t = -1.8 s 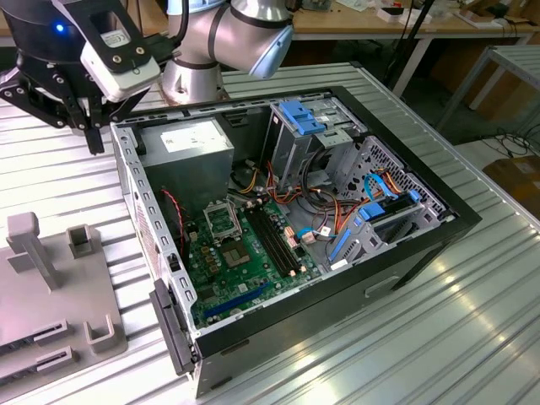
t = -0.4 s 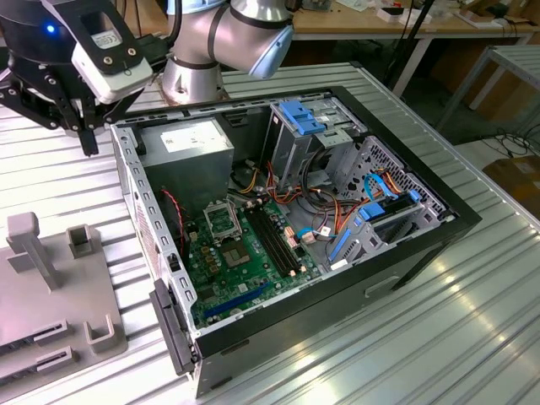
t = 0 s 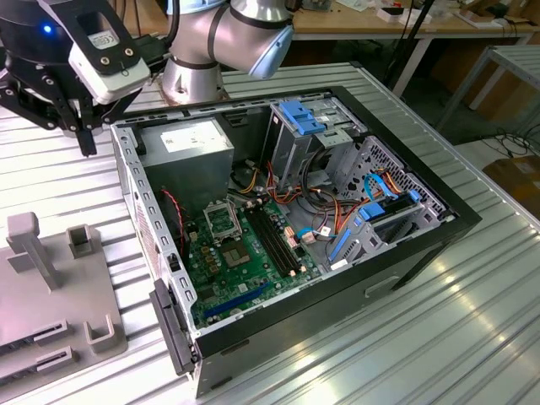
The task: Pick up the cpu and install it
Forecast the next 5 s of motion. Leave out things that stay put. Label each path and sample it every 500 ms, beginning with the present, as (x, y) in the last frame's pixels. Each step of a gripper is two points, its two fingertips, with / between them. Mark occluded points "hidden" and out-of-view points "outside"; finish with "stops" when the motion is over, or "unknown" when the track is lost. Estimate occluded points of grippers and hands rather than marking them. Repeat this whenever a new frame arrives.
gripper: (90, 150)/(89, 150) (88, 150)/(87, 150) (86, 150)/(85, 151) (83, 151)/(83, 151) (81, 151)/(80, 152) (78, 152)/(78, 152) (74, 153)/(74, 153) (71, 153)/(70, 153) (68, 154)/(67, 154) (63, 155)/(63, 155) (43, 159)/(42, 159)

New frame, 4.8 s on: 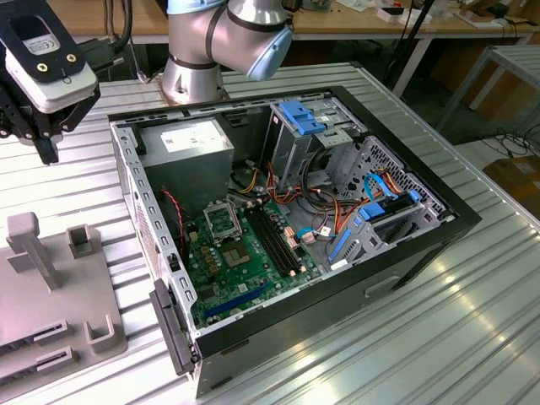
gripper: (58, 156)/(57, 156) (39, 160)/(39, 160) (36, 160)/(36, 160) (32, 161)/(32, 161) (28, 162)/(28, 162) (26, 162)/(25, 162) (23, 163)/(22, 163) (20, 164)/(19, 164) (17, 164)/(16, 164) (9, 166)/(8, 166) (2, 167)/(1, 167)

